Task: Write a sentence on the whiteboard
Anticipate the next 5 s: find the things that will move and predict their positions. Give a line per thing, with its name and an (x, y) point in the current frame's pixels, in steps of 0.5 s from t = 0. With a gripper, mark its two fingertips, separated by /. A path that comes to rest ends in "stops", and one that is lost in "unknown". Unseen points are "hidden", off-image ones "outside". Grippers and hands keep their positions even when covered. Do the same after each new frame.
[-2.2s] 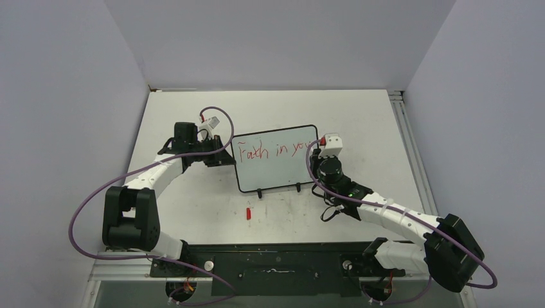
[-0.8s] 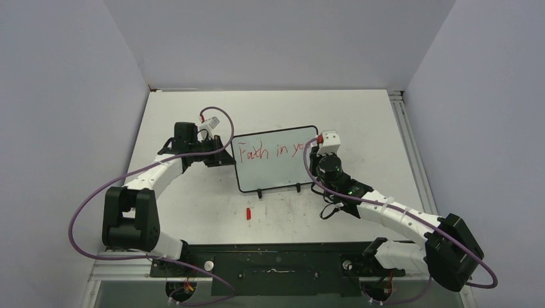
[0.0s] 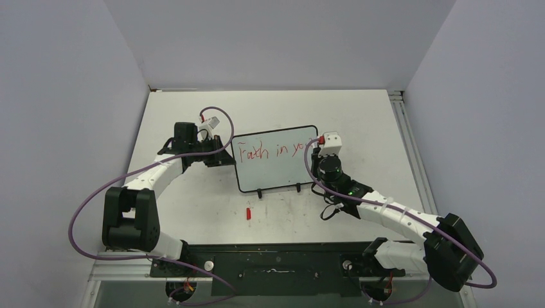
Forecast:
white marker with red tip: (314, 152) (318, 159) (316, 156) (315, 153) (317, 150) (318, 150) (320, 151) (321, 153) (312, 161) (300, 168) (309, 165)
robot's right gripper: (314, 156)/(318, 156) (317, 164)/(320, 163) (316, 161)/(319, 161) (315, 157)/(318, 157) (318, 153)/(321, 153) (317, 154)/(320, 153) (316, 153)/(320, 153) (318, 156)/(322, 155) (307, 166)/(311, 165) (297, 174)/(300, 173) (309, 167)/(312, 166)

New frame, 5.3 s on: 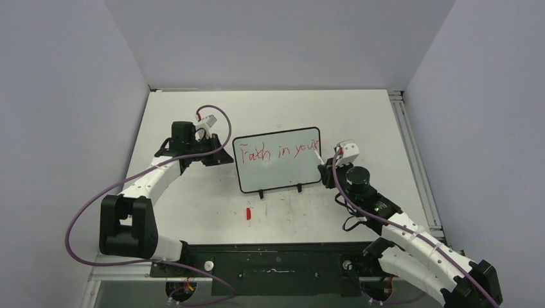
white marker with red tip: (322, 163) (319, 164) (313, 167) (307, 168) (305, 170) (304, 171) (304, 173) (305, 173) stops
robot's right gripper: (319, 166)/(323, 165) (318, 168)/(321, 166) (307, 172)/(310, 170) (306, 172)/(309, 171) (304, 173)/(307, 172) (305, 174)/(308, 173) stops

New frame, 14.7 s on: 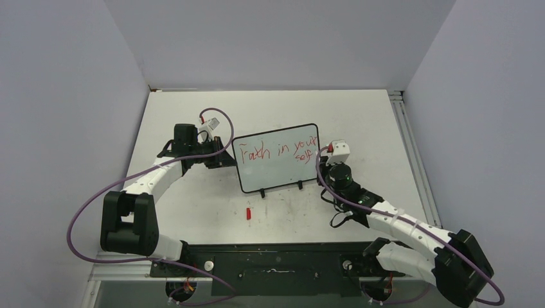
white marker with red tip: (319, 163) (315, 164) (301, 180) (298, 183) (299, 184) (299, 185) (300, 185) (299, 181) stops
robot's right gripper: (318, 165)/(321, 165) (312, 168)/(316, 167) (298, 185)/(302, 184) (297, 188)/(300, 187) (297, 189)/(300, 188) (298, 191)/(301, 190) (299, 191)/(302, 190) (299, 185)/(302, 184) (299, 185)/(302, 184) (302, 189)/(305, 188) (302, 190)/(305, 189)

